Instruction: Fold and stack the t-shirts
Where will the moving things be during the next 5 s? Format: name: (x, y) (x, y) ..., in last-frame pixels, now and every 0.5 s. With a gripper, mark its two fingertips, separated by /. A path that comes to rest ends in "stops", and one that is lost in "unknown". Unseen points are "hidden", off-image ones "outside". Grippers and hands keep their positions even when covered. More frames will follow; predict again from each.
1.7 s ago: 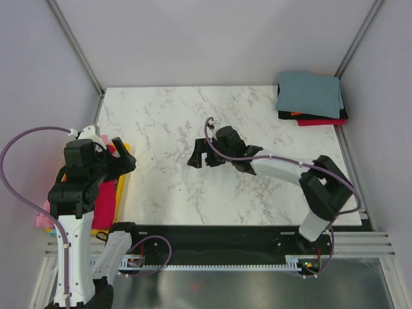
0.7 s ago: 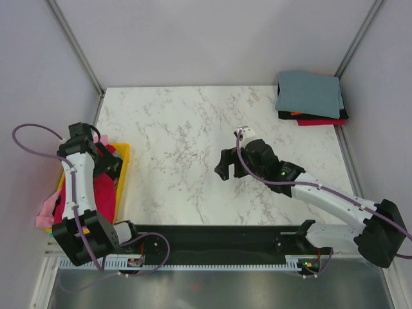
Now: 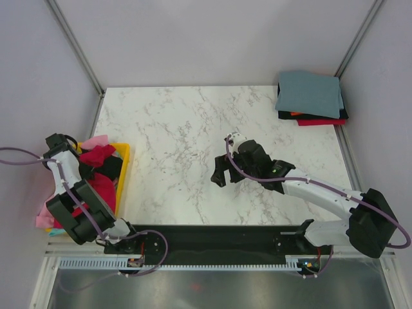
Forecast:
red t-shirt: (89, 189) (116, 146) (188, 125) (230, 141) (230, 173) (230, 180) (230, 180) (230, 178) (230, 164) (227, 156) (228, 151)
robot's left gripper: (88, 186)/(92, 181) (105, 128)/(105, 128) (162, 70)/(163, 70) (143, 156)/(165, 149) (171, 173)/(187, 170) (191, 136)/(207, 137) (198, 144)/(212, 148) (205, 149)/(205, 149) (203, 105)/(203, 105) (188, 78)/(188, 78) (136, 85)/(136, 85)
robot's right gripper: (212, 179)/(228, 171) (215, 175)/(233, 167) (246, 142)/(268, 141) (266, 143)/(290, 145) (260, 169)/(280, 174) (259, 162)/(276, 169) (257, 162)/(274, 168) (257, 162)/(274, 167) (256, 160)/(261, 162) (257, 105)/(257, 105) (315, 94)/(315, 94)

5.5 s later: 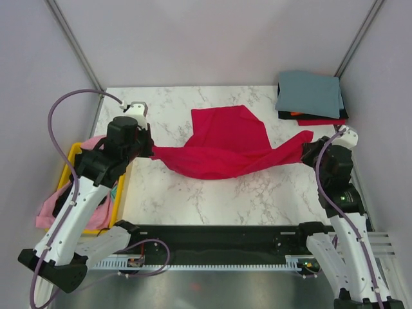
red t-shirt: (229, 145) (240, 155) (250, 164) (250, 164) (250, 164) (250, 164) (250, 164) (249, 164) (248, 162) stops
robot's left gripper: (153, 141)/(153, 141) (194, 180)/(194, 180) (209, 166)/(228, 169) (206, 113)/(216, 113) (210, 107)/(220, 108) (213, 112)/(219, 113) (215, 115)/(215, 115) (202, 113)/(202, 113) (180, 132)/(180, 132) (175, 131)/(175, 131) (176, 131)/(176, 131)
robot's right gripper: (304, 144)/(304, 144) (338, 136)/(350, 151) (310, 123)/(327, 137) (257, 164)/(274, 170) (250, 176)/(264, 179) (249, 175)/(263, 178) (248, 175)/(263, 177) (229, 189)/(245, 186) (192, 214)/(211, 205) (193, 231)/(209, 222) (214, 226)/(214, 226)

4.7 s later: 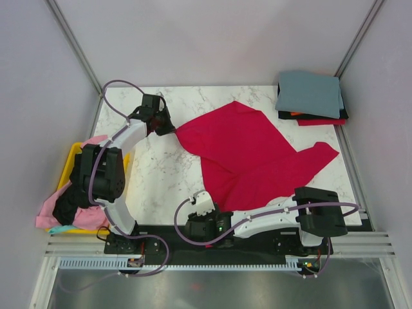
red t-shirt: (248, 162) (248, 158) (223, 155) (202, 157) (200, 145) (259, 122) (235, 154) (215, 155) (224, 165) (224, 167) (213, 164)
robot's left gripper: (176, 130)/(176, 130) (174, 129)/(174, 129) (142, 100)/(142, 100) (108, 93)/(108, 93) (125, 90)/(125, 90) (95, 110)/(95, 110) (82, 85)/(82, 85) (138, 90)/(150, 89) (149, 108)/(162, 105) (176, 141)/(185, 138) (158, 137)/(167, 132)
robot's right gripper: (200, 228)/(213, 221) (222, 215)/(222, 215) (271, 143)/(271, 143) (292, 98)/(292, 98) (287, 73)/(287, 73) outside (378, 39)/(378, 39) (259, 74)/(280, 69) (254, 92)/(273, 90) (244, 114)/(262, 113) (241, 110)/(258, 108)

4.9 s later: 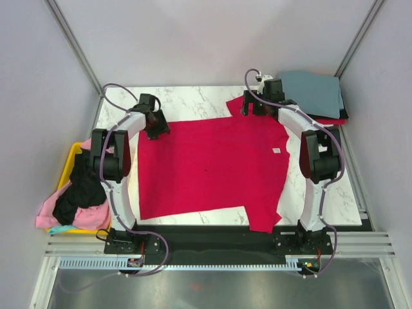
red t-shirt: (214, 164) (209, 165) (209, 165) (209, 165) (210, 164) (215, 155) (221, 148) (222, 147) (222, 147) (208, 156) (205, 163)
robot's left gripper: (160, 138)/(169, 134) (168, 143)/(178, 140) (166, 135)/(175, 131) (156, 125)/(164, 120) (156, 134)/(163, 130) (156, 127)/(163, 123) (155, 126)/(161, 123) (163, 123)/(174, 119) (168, 152)/(177, 149) (156, 162)/(166, 158) (150, 157)/(161, 153)
robot's right gripper: (242, 111)/(259, 110) (231, 103)/(245, 101) (236, 104)/(247, 102) (237, 103)/(242, 102) (239, 102)/(239, 102) (256, 87)/(256, 87) (253, 81)/(269, 80) (243, 100)/(261, 99) (229, 137)/(246, 136) (206, 164)/(223, 163) (207, 150)/(227, 146)

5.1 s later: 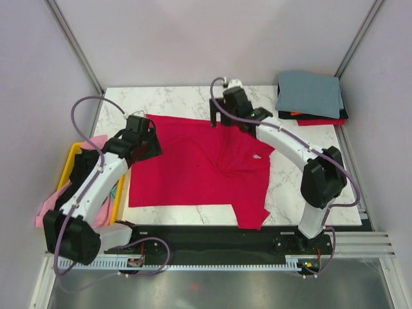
red t-shirt: (205, 165) (205, 165) (205, 165) (205, 165) (205, 165) (205, 165) (206, 162) (207, 160) (207, 160) (207, 159) (210, 144)
robot's left gripper: (149, 155)/(160, 151) (150, 165)/(161, 162) (153, 165)/(164, 162) (154, 165)/(164, 162) (154, 165)/(164, 163) (154, 165)/(164, 163) (155, 166)/(165, 163) (155, 166)/(166, 164) (163, 155)/(173, 152) (163, 133)/(171, 129) (158, 114)/(167, 110)
robot's right gripper: (213, 120)/(233, 117) (225, 106)/(235, 105) (228, 105)/(236, 104) (232, 108)/(237, 107) (235, 108)/(239, 107) (237, 108)/(237, 108) (253, 82)/(253, 82) (252, 87)/(271, 86) (237, 121)/(255, 123) (238, 117)/(255, 121) (242, 102)/(258, 106)

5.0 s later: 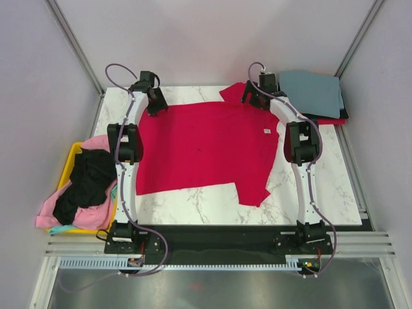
robot's left gripper: (158, 115)/(167, 111) (155, 96)/(166, 92) (152, 150)/(164, 147) (151, 167)/(162, 164) (150, 166)/(162, 163) (150, 166)/(162, 163) (150, 166)/(162, 163) (149, 180)/(162, 176) (143, 197)/(155, 191) (134, 199)/(142, 191) (137, 195)/(143, 188)
robot's right gripper: (242, 102)/(258, 106) (247, 103)/(264, 108) (270, 172)/(284, 180) (263, 185)/(271, 190) (269, 194)/(277, 199) (265, 191)/(271, 194) (269, 193)/(269, 193) (284, 176)/(284, 176) (278, 185)/(278, 185) (271, 185)/(271, 185) (270, 184)/(270, 184)

